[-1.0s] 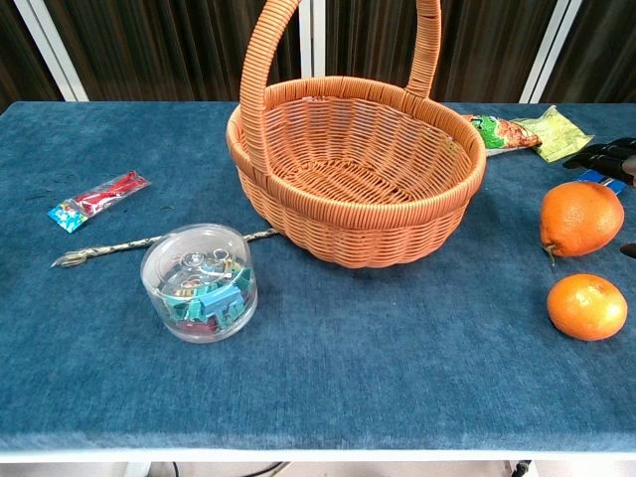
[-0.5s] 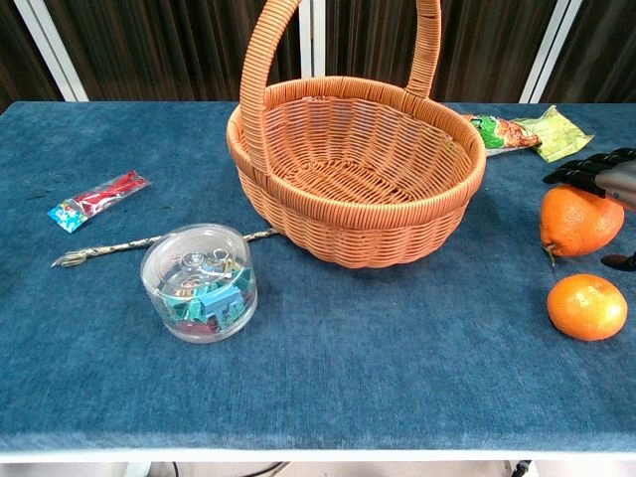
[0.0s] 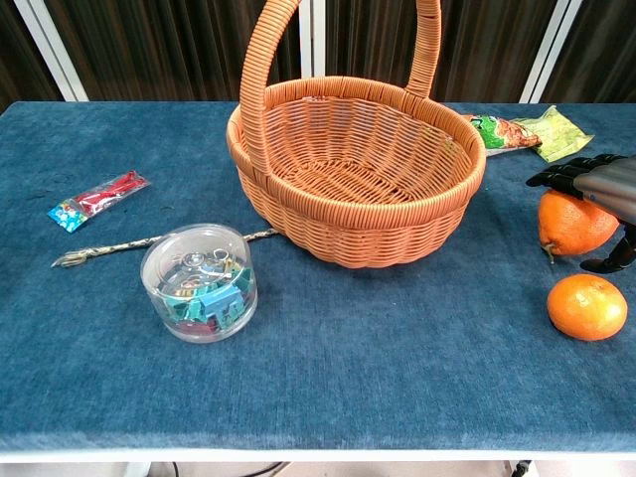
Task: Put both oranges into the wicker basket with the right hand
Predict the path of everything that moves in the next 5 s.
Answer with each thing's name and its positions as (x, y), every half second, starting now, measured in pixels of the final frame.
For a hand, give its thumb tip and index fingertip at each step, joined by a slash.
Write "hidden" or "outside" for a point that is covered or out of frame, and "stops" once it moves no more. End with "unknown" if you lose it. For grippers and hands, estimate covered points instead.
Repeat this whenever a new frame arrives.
large orange with stem: (578, 219) (586, 208) (563, 125) (472, 111) (372, 138) (328, 149) (309, 148) (303, 148) stops
small orange: (586, 307) (586, 307) (586, 307) (586, 307) (586, 307) (586, 307) (586, 307) (586, 307) (586, 307) (586, 309) (565, 265)
right robot hand: (582, 265)/(528, 183) (582, 244)/(543, 185) (557, 169)/(518, 100) (468, 152)/(431, 87) (371, 166)/(339, 104) (370, 161)/(328, 77) (453, 138)/(392, 30) outside (634, 335)/(570, 262) (623, 348)/(545, 280) (580, 301)/(520, 248)

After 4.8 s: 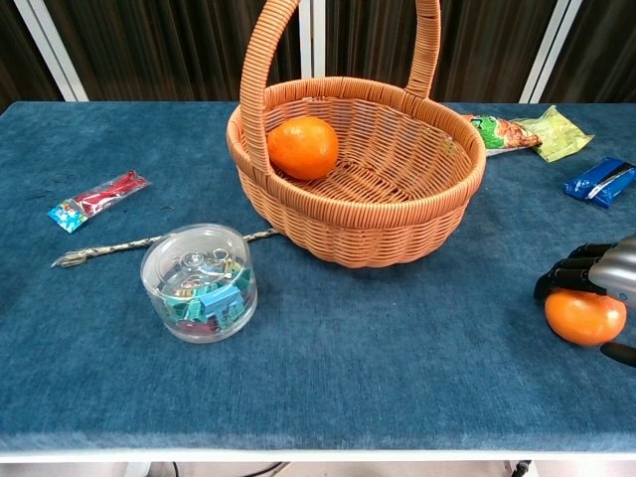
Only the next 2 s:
small orange: (585, 313) (535, 192) (456, 105) (384, 180) (386, 194)
right robot hand: (603, 349)/(538, 297) (546, 230)/(493, 174) (461, 143)/(420, 89) (403, 183)/(346, 108) (500, 110)/(457, 0)

